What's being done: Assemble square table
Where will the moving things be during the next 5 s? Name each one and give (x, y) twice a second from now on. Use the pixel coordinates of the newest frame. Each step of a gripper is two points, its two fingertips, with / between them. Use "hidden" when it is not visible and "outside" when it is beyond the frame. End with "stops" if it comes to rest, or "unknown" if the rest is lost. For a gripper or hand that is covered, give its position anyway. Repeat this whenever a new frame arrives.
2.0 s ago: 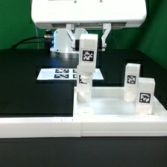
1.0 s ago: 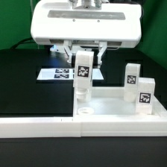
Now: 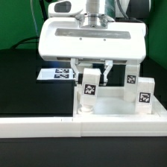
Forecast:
white table leg: (90, 91) (88, 93) (88, 94) (88, 94) (88, 94) (88, 94) stops
gripper: (83, 83)/(99, 84) (82, 86)/(97, 87) (73, 85)/(106, 87) (72, 86)/(106, 88) (73, 83)/(108, 82) (69, 90)/(105, 89) (80, 89)/(95, 90) (79, 88)/(91, 90) (81, 88)/(84, 90) (82, 87)/(99, 92) (75, 87)/(105, 91)

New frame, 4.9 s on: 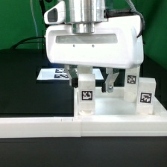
gripper: (78, 87)/(105, 91) (72, 88)/(104, 90) (80, 88)/(94, 90) (86, 87)/(89, 90) (84, 87)/(91, 91) (76, 86)/(104, 90) (70, 89)/(103, 91) (79, 89)/(93, 91) (80, 88)/(85, 91) (90, 89)/(89, 92) (84, 88)/(94, 94)

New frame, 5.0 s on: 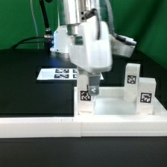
gripper: (84, 88)/(94, 94) (74, 89)/(98, 93) (68, 89)/(95, 90) (75, 89)/(88, 90) (79, 88)/(82, 91) (92, 88)/(88, 91) (91, 86)/(102, 92) (86, 86)/(109, 91) (81, 87)/(106, 89) (84, 88)/(96, 90) (92, 87)/(96, 90)

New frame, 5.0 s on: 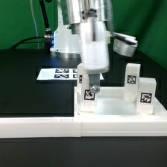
white table leg: (89, 96) (87, 97) (87, 97) (87, 97) (87, 97) (87, 98) (89, 96) (86, 97) stops
gripper: (92, 87)/(96, 90) (98, 88)/(93, 93) (87, 88)/(100, 93) (76, 90)/(106, 93) (80, 91)/(97, 94) (82, 90)/(89, 94) (94, 88)/(90, 93) (94, 88)/(87, 94) (92, 86)/(100, 96) (79, 86)/(105, 92) (66, 88)/(97, 93)

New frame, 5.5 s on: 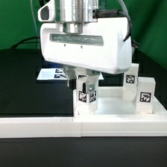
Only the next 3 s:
gripper: (76, 89)/(86, 92) (77, 88)/(79, 92) (81, 87)/(76, 92) (85, 89)/(76, 94) (89, 86)/(74, 93) (75, 57)/(55, 63) (74, 57)/(54, 63)

